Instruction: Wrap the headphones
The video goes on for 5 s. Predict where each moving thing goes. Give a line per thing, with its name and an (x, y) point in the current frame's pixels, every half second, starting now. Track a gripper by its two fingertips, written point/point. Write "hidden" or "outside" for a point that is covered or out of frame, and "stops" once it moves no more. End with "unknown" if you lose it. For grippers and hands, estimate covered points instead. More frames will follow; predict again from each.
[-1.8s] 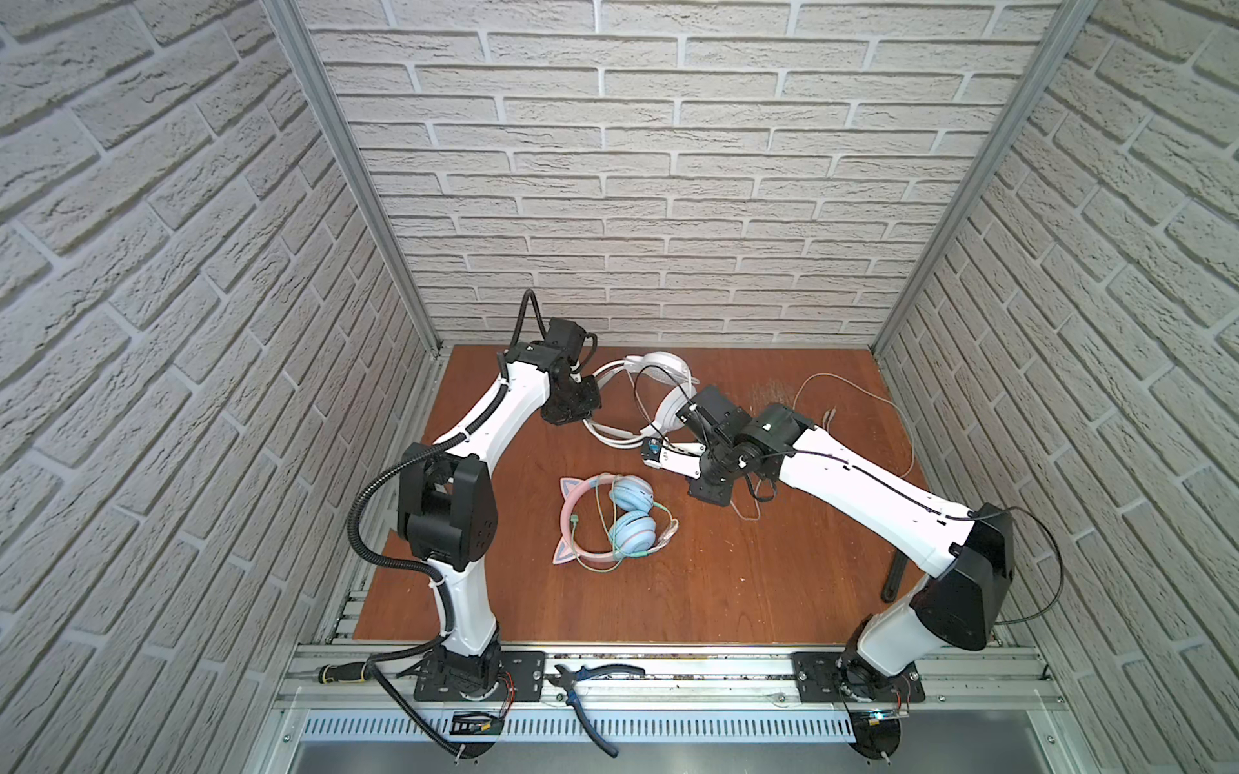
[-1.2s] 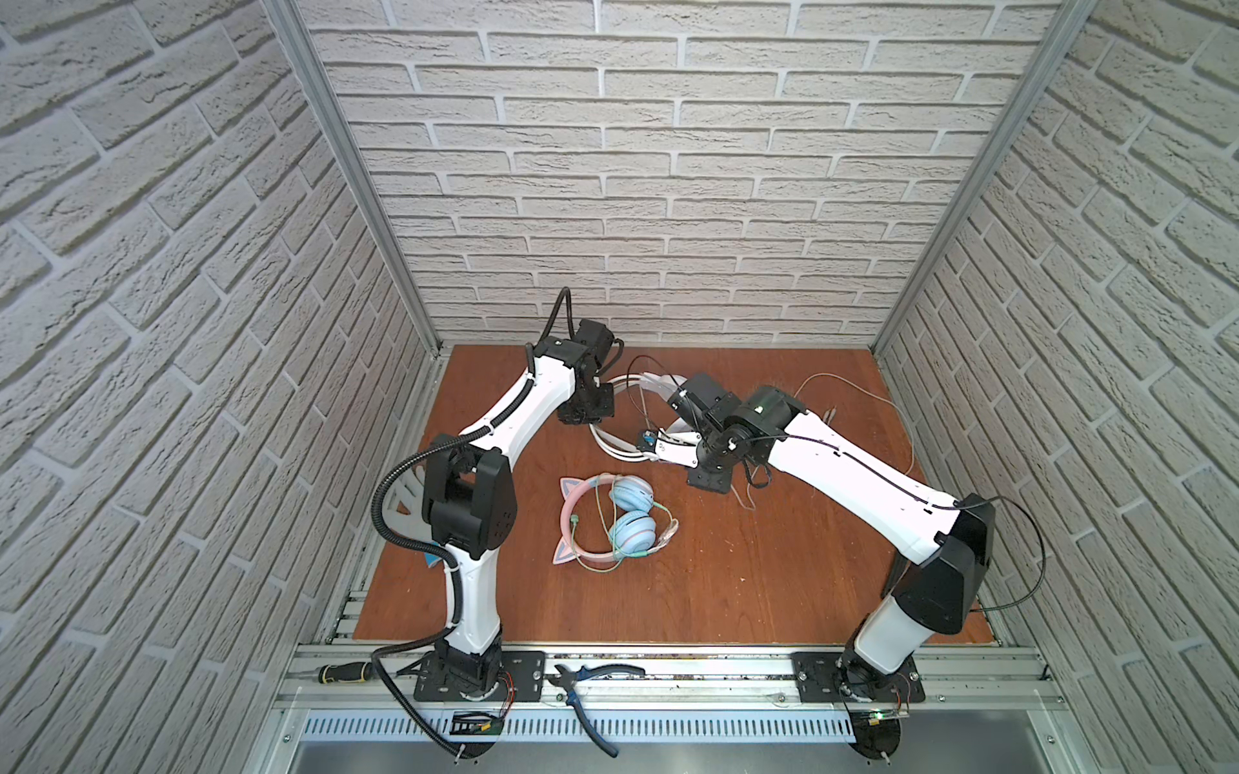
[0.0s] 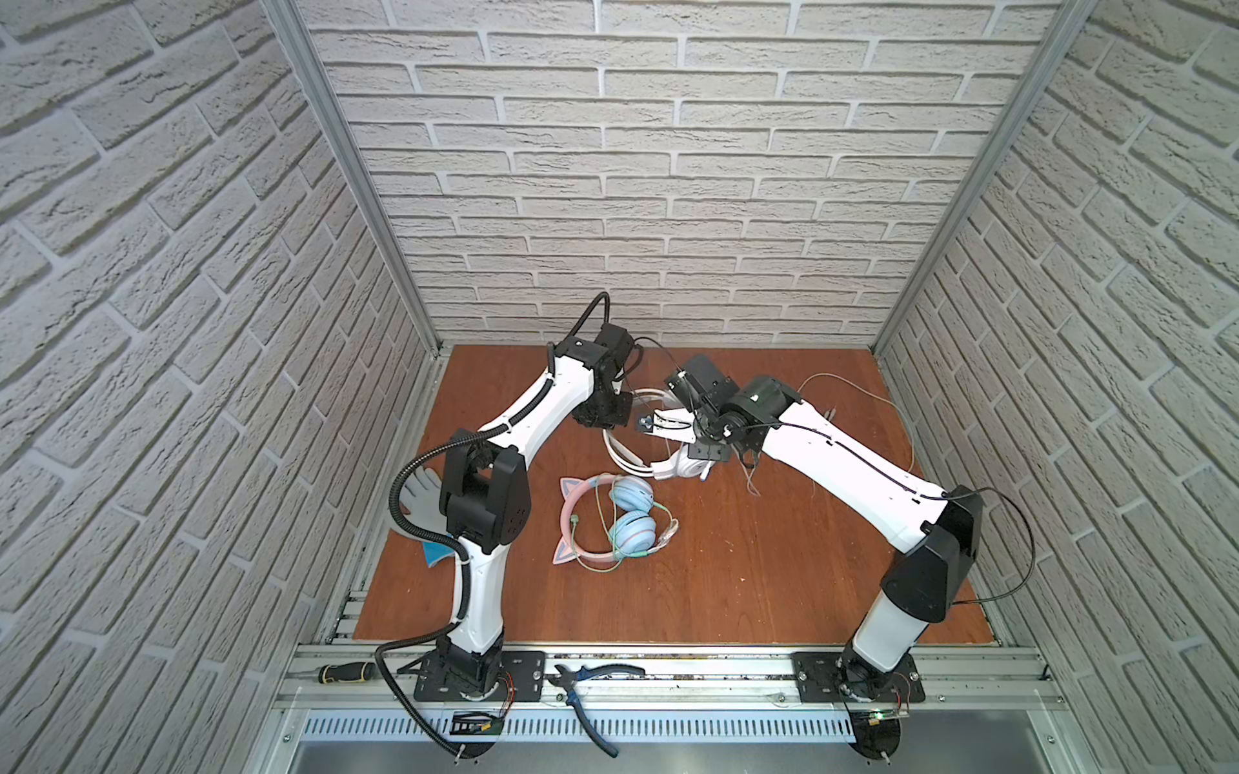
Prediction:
white wired headphones: (662, 437) (671, 438) (676, 439) (680, 439) (684, 439) (687, 442) (689, 446) stops
right gripper: (697, 457)/(703, 459) (703, 444)/(709, 445) (704, 436)/(710, 438) (703, 429)/(709, 431) (706, 417)/(711, 420) (707, 415)/(712, 419) (707, 413)/(711, 417) (711, 403)/(715, 408) (736, 412)/(739, 416) (761, 437)/(763, 441) (755, 457)/(757, 461)

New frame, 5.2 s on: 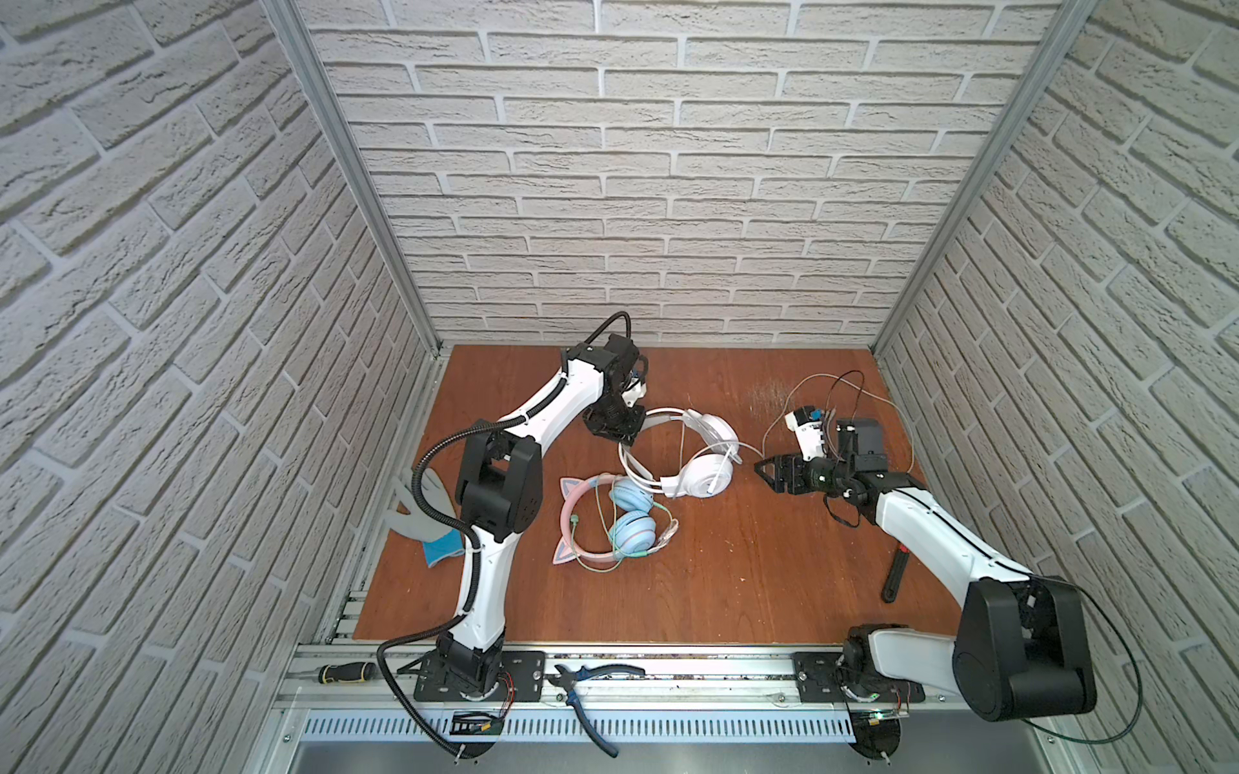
white wired headphones: (685, 455) (688, 451) (691, 448) (694, 445) (700, 442) (701, 438) (698, 416) (693, 391) (687, 372) (675, 367) (664, 368)
left gripper: (619, 443)/(629, 439) (623, 440)/(633, 436) (626, 436)/(636, 432) (630, 433)/(639, 429) (632, 428)/(642, 425) (633, 425)/(643, 421) (630, 411)/(638, 405) (626, 395)/(633, 386) (623, 381)/(629, 372) (614, 379)/(619, 370) (605, 382)/(610, 372)
right gripper: (753, 464)/(755, 468) (745, 432)/(747, 436) (738, 399)/(740, 403) (730, 376)/(732, 380) (720, 392)/(722, 396) (717, 418)/(719, 422) (710, 441)/(712, 445) (702, 453)/(704, 457) (695, 462)/(697, 466) stops

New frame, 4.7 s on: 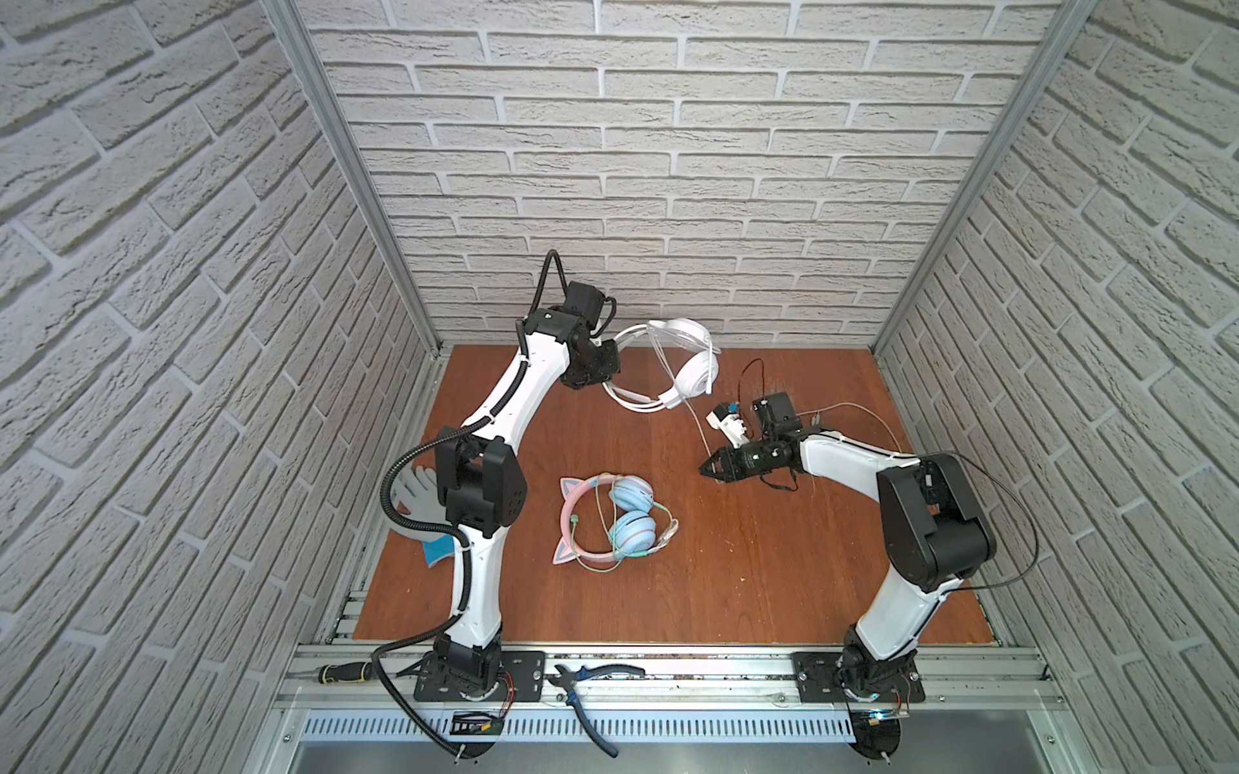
white wired headphones: (668, 364) (661, 371) (654, 378) (658, 392) (666, 408) (681, 421) (687, 426) (692, 434) (695, 440) stops
left gripper: (608, 377)/(614, 368) (603, 384)/(608, 376) (597, 391)/(603, 383) (604, 400)/(612, 393) (614, 408)/(623, 403) (626, 418)/(636, 414) (629, 420)/(639, 416) (632, 422)/(641, 418) stops
right gripper: (699, 468)/(701, 472) (702, 465)/(705, 469) (706, 461)/(710, 465) (711, 452)/(716, 456) (716, 441)/(722, 445) (711, 428)/(717, 431) (705, 422)/(710, 424) (707, 412)/(713, 415) (715, 405)/(721, 409) stops

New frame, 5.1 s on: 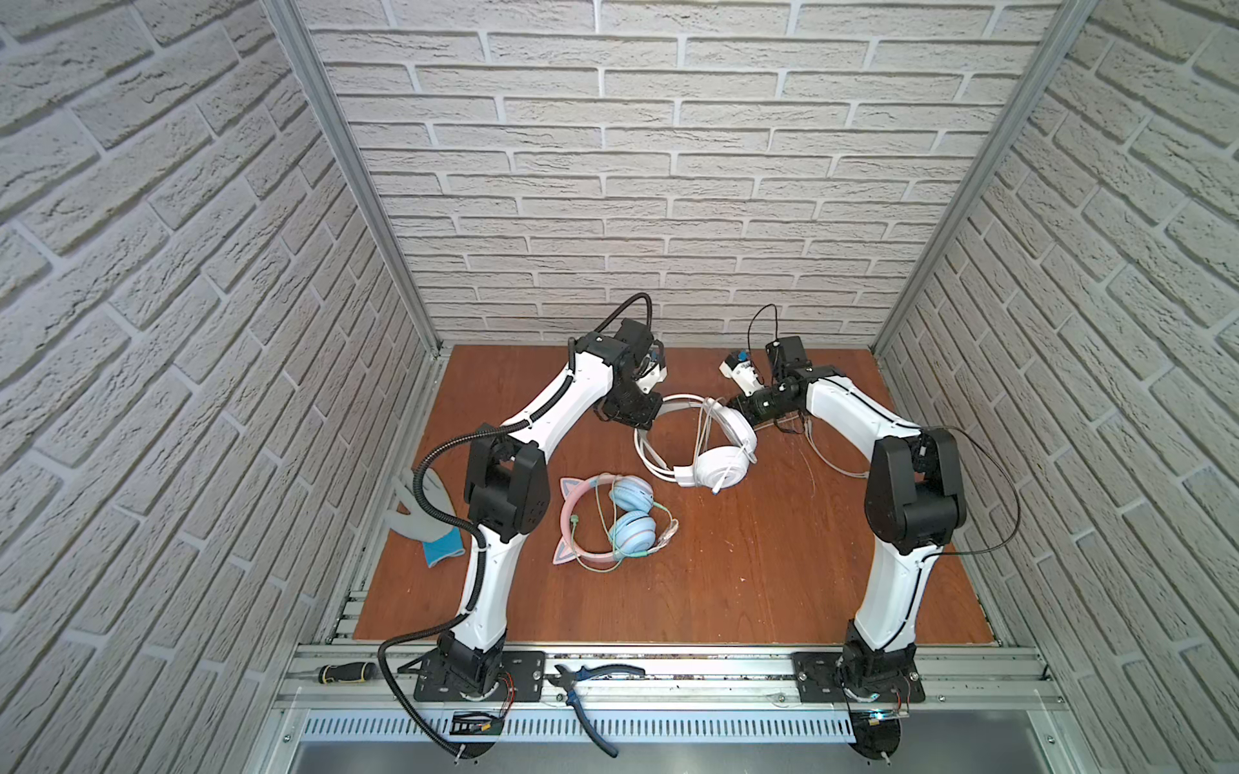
white wired headphones: (703, 443) (703, 433) (707, 428) (708, 422) (701, 422) (699, 428) (699, 430) (694, 425) stops
right gripper: (724, 408)/(728, 412) (714, 426)/(716, 430) (709, 416)/(710, 420) (711, 421)/(713, 424) (743, 426)/(745, 430) (747, 397)/(749, 401) (749, 406)/(753, 410) (758, 436)/(762, 440) (767, 466)/(771, 470) (774, 495)/(778, 499) (763, 462)/(765, 466)

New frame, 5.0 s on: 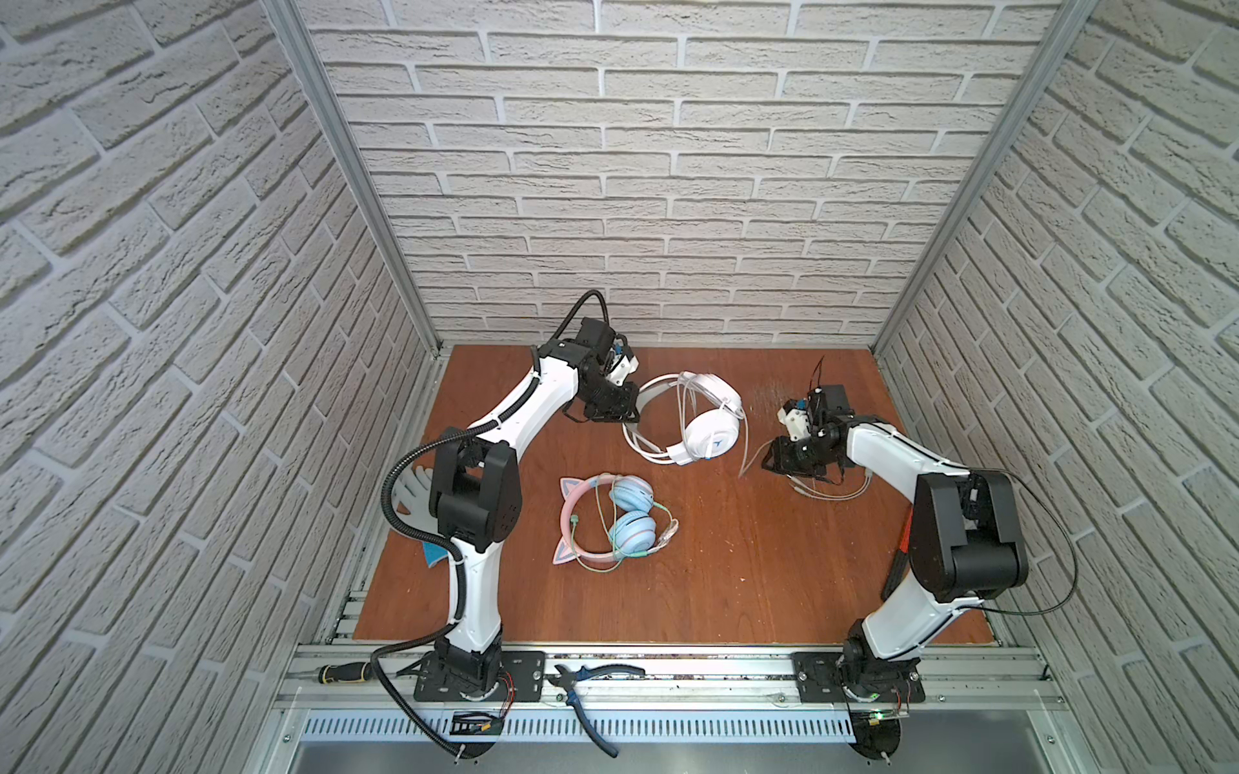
white wired headphones: (689, 418) (695, 428) (695, 430) (695, 430) (695, 430) (695, 428) (686, 417) (678, 403) (669, 385) stops
left gripper: (625, 422)/(633, 414) (631, 428)/(641, 422) (629, 428)/(639, 422) (629, 428)/(639, 422) (629, 430)/(639, 424) (631, 428)/(641, 422) (624, 422)/(632, 415) (616, 414)/(622, 407) (610, 401)/(616, 392) stops
right gripper: (763, 462)/(765, 466) (759, 437)/(761, 441) (765, 410)/(771, 414) (774, 408)/(780, 412) (776, 420)/(782, 424) (792, 441)/(798, 443) (790, 445)/(796, 447) (776, 450)/(782, 453) (759, 465)/(764, 468) stops

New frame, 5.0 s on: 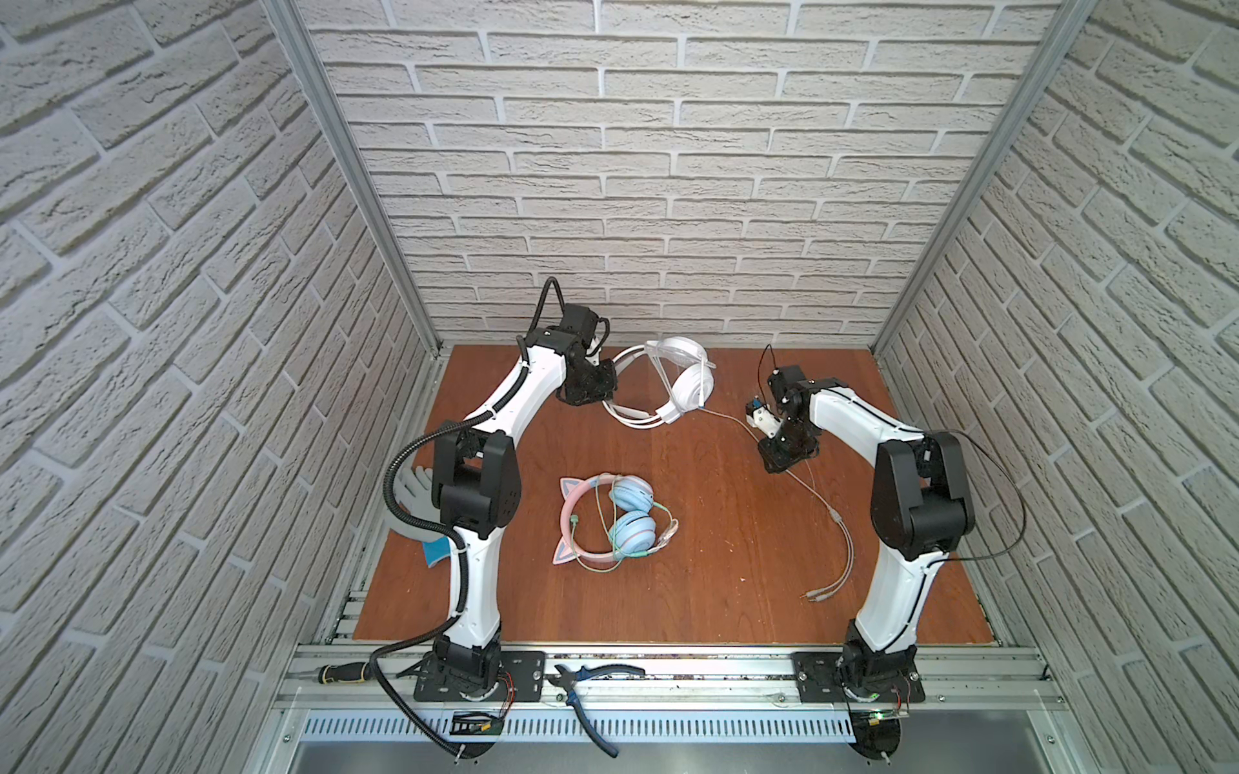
white wired headphones: (664, 381) (664, 383) (664, 383) (662, 383) (661, 381) (669, 387) (676, 406) (688, 427) (694, 438) (699, 446) (702, 450)
left gripper: (606, 399)/(612, 389) (604, 399)/(610, 389) (604, 399)/(610, 389) (602, 399)/(608, 389) (603, 396)/(609, 386) (611, 399)/(618, 389) (618, 408)/(627, 402) (629, 418)/(638, 414) (634, 423)/(644, 419) (639, 428)/(649, 424) (641, 431)/(650, 427)
right gripper: (767, 464)/(772, 468) (765, 453)/(771, 457) (764, 452)/(770, 456) (760, 459)/(766, 463) (739, 467)/(745, 471) (721, 459)/(727, 463) (725, 431)/(731, 435) (738, 401)/(744, 405) (748, 390)/(753, 394) (740, 392)/(746, 395) (729, 400)/(735, 404)

